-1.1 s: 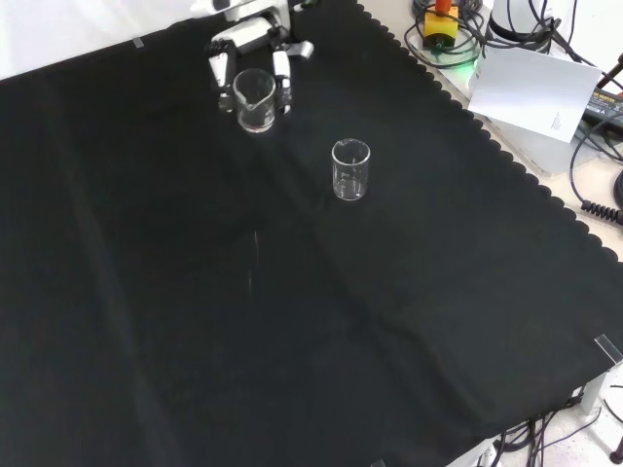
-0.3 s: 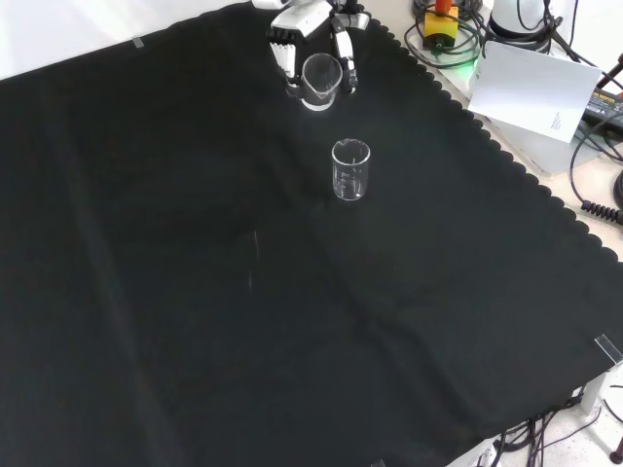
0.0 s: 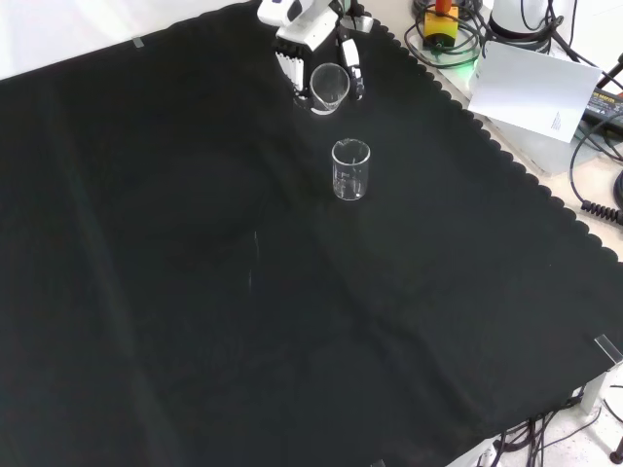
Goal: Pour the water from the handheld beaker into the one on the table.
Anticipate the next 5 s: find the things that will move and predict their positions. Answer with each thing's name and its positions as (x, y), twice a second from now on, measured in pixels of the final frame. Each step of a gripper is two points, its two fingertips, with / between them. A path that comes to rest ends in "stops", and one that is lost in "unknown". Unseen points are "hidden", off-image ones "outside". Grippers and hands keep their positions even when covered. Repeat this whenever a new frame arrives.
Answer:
clear glass beaker: (328, 89) (335, 101) (339, 106) (341, 106) (344, 107) (348, 110) (350, 111) stops
white robot gripper: (301, 105)/(358, 97) (310, 121)/(364, 109) (314, 127)/(368, 113) (316, 128)/(370, 113) (318, 129)/(373, 113) (321, 133)/(377, 114) stops

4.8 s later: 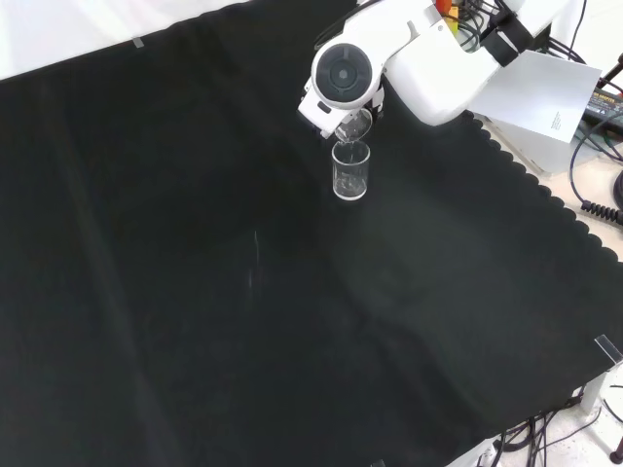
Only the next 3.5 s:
clear glass beaker: (351, 115) (353, 115) (354, 115) (354, 117) (353, 118) (351, 116) (348, 110) (336, 91)
white robot gripper: (324, 136)/(380, 117) (326, 136)/(381, 116) (327, 135)/(382, 116) (328, 134)/(382, 116) (327, 134)/(381, 116) (324, 134)/(379, 115) (318, 131)/(377, 114) (307, 111)/(366, 100)

